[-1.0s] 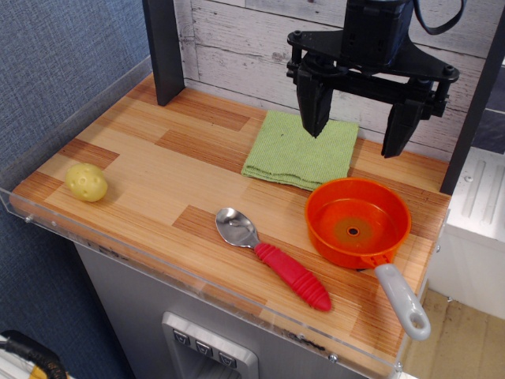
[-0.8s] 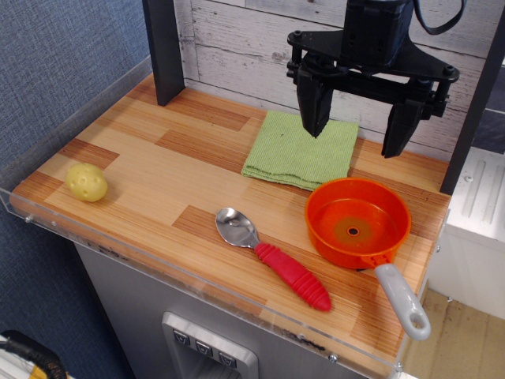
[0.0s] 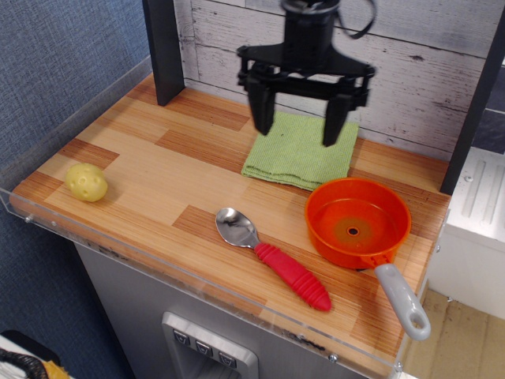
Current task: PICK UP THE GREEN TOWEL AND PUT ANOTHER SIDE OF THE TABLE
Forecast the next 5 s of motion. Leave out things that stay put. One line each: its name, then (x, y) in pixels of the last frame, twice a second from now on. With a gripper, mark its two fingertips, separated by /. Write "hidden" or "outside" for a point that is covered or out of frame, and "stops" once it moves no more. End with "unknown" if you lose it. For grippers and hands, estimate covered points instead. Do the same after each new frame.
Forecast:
green towel: (302, 150) (302, 150) (302, 150) (298, 152) (281, 159) (240, 155) (194, 148) (180, 145) (174, 143) stops
black gripper: (264, 134)/(328, 146) (263, 141)/(320, 150) (274, 151)/(326, 157) (264, 158)/(315, 166) (245, 166)/(294, 176) (203, 160)/(249, 173) (157, 152)/(200, 166) (143, 145)/(187, 159) (134, 130)/(180, 144) (130, 96)/(180, 113) (146, 77)/(201, 95)

